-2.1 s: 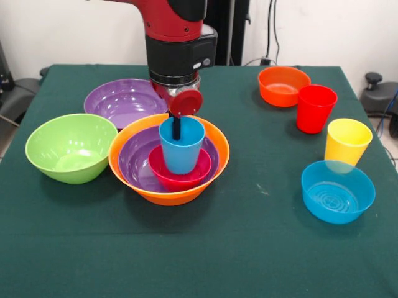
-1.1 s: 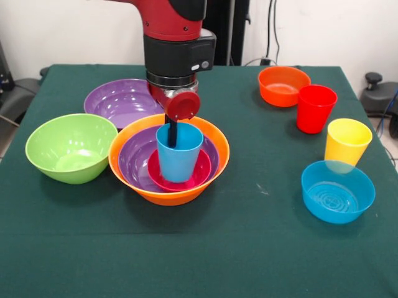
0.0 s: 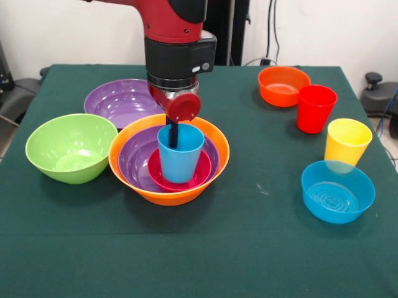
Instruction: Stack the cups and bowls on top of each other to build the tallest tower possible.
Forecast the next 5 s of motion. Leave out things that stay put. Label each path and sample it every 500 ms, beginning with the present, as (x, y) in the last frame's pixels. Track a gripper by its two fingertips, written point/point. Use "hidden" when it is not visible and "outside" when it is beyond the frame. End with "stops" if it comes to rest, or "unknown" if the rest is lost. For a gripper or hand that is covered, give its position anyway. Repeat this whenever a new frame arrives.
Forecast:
blue cup: (181, 153) (182, 155) (180, 146) (183, 144) (183, 146) (183, 152) stops
robot gripper: (173, 148)/(170, 143) (175, 153)/(171, 148) (177, 157)/(168, 145) (178, 159)/(167, 145) (176, 159)/(165, 145) (172, 154)/(161, 140) (169, 149)/(158, 135) (179, 139)/(166, 125) (202, 124)/(186, 111) (235, 109)/(215, 96) (245, 105)/(224, 93)

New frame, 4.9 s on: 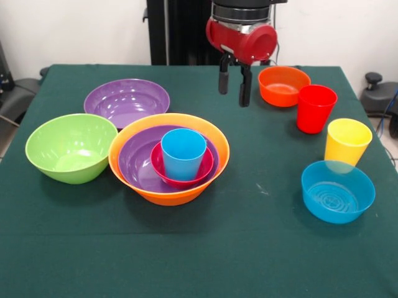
robot gripper: (244, 106)/(223, 93) (249, 103)/(228, 90) (247, 96)/(227, 83) (231, 90)/(213, 74) (195, 91)/(180, 73) (123, 107)/(117, 86) (82, 131)/(83, 108) (69, 159)/(72, 134) (82, 168)/(83, 143) (76, 171)/(78, 145) (73, 172)/(75, 147)

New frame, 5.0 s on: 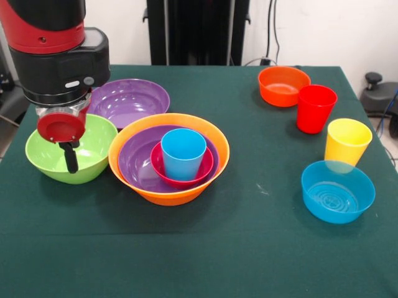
robot gripper: (73, 172)/(75, 147) (71, 173)/(74, 148) (60, 178)/(64, 153) (47, 180)/(53, 158) (61, 177)/(65, 155) (73, 177)/(76, 154) (76, 182)/(79, 160) (79, 184)/(82, 163) (82, 184)/(85, 163) (83, 183)/(86, 162) (82, 180)/(84, 160)

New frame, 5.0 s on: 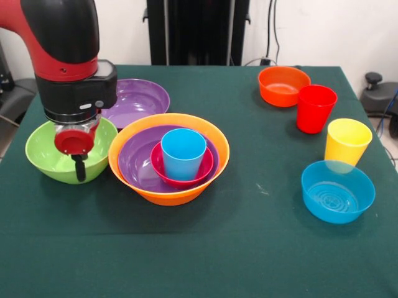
green bowl: (72, 148) (68, 143) (65, 138) (64, 137) (60, 132) (58, 130) (60, 126) (62, 114) (63, 92) (75, 73) (88, 66)
shallow purple bowl: (127, 105) (129, 104) (131, 102) (132, 102) (133, 101) (133, 101) (134, 101) stops
robot gripper: (81, 180)/(84, 160) (73, 175)/(75, 154) (67, 173)/(70, 154) (73, 176)/(75, 159) (69, 165)/(70, 156) (68, 163)/(68, 155) (65, 154)/(65, 147) (59, 135)/(60, 129) (63, 115)/(64, 109) (78, 97)/(78, 91) (96, 92)/(95, 86)

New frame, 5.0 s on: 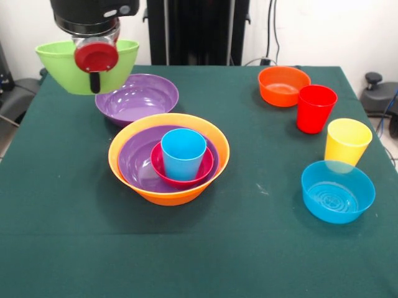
green bowl: (88, 66) (96, 67) (102, 74) (120, 80) (141, 76) (151, 78) (158, 88) (170, 99) (173, 103) (172, 104) (170, 105)
robot gripper: (95, 92)/(94, 86) (106, 96)/(104, 90) (115, 105)/(113, 98) (138, 112)/(134, 105) (165, 110)/(160, 103) (178, 116)/(172, 109) (187, 127)/(181, 119) (200, 138)/(195, 130) (204, 142)/(199, 135) (203, 144)/(198, 137) (202, 146)/(196, 138)

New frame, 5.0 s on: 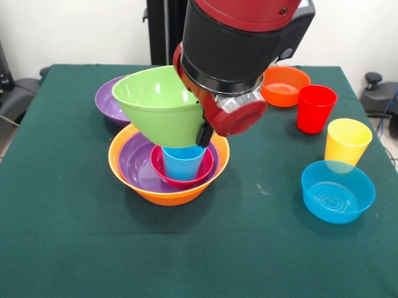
green bowl: (170, 105) (178, 98) (195, 98) (191, 107) (177, 101) (170, 80) (175, 79) (187, 88) (189, 93) (189, 94) (193, 91)
robot gripper: (201, 146)/(196, 138) (209, 140)/(204, 133) (227, 141)/(221, 134) (222, 151)/(216, 143) (205, 147)/(199, 139) (194, 128)/(189, 121) (200, 127)/(195, 120) (216, 136)/(210, 128) (216, 140)/(211, 133) (215, 142)/(210, 134) (222, 140)/(216, 132)

